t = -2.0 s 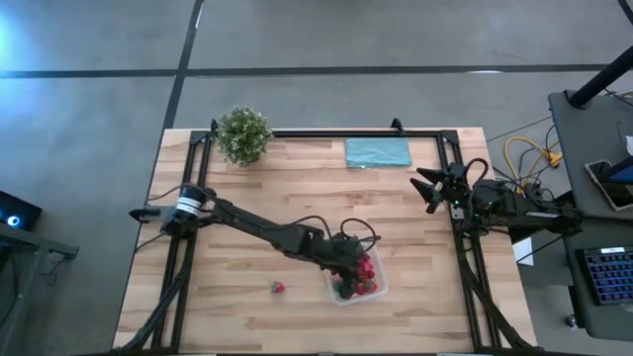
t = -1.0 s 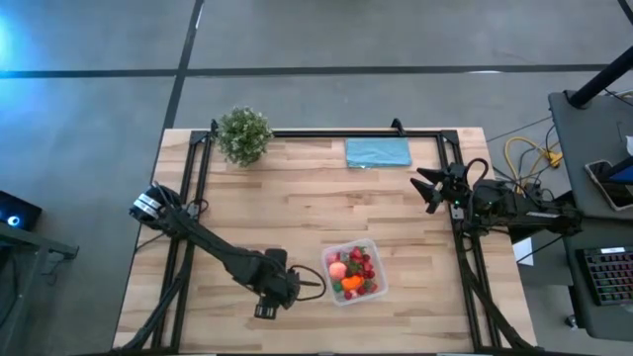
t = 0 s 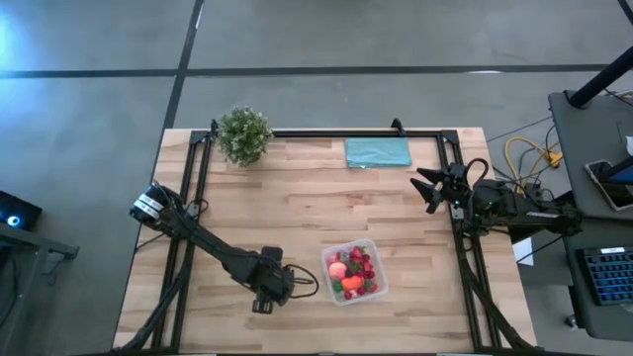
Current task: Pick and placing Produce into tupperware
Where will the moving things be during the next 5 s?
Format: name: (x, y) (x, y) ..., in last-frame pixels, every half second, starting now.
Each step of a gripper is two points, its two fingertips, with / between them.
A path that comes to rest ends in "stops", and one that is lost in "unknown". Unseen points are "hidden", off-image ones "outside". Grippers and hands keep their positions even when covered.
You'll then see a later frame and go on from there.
robot's left gripper: (281, 279)/(278, 291) (287, 284)/(286, 293) (290, 279)/(290, 294) (299, 281)/(297, 300) (298, 280)/(296, 295) (309, 284)/(308, 294) (341, 268)/(339, 278) (360, 260)/(358, 271) (357, 249)/(357, 270) (312, 254)/(312, 276) (285, 243)/(283, 261)

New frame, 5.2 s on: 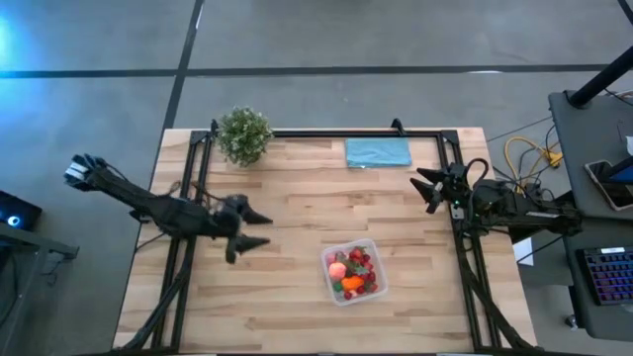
robot's left gripper: (271, 222)/(268, 239) (244, 185)/(246, 200) (245, 203)/(238, 218) (211, 188)/(203, 211) (173, 147)/(171, 170) (81, 143)/(74, 174) (104, 130)/(104, 160) (139, 126)/(140, 151) (186, 153)/(183, 175) (207, 161)/(204, 182) (222, 171)/(221, 192)

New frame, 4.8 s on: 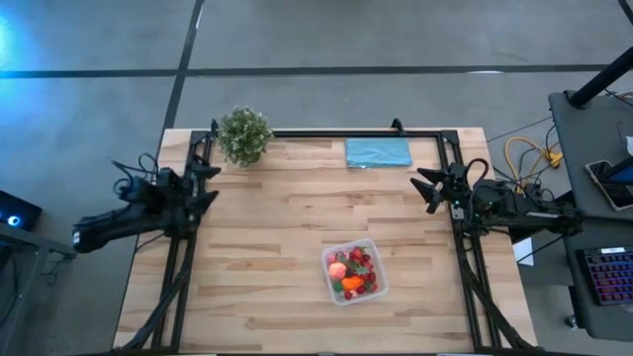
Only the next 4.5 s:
robot's left gripper: (223, 169)/(221, 189) (230, 174)/(228, 194) (238, 179)/(242, 199) (231, 172)/(237, 193) (246, 181)/(249, 200) (253, 190)/(255, 208) stops

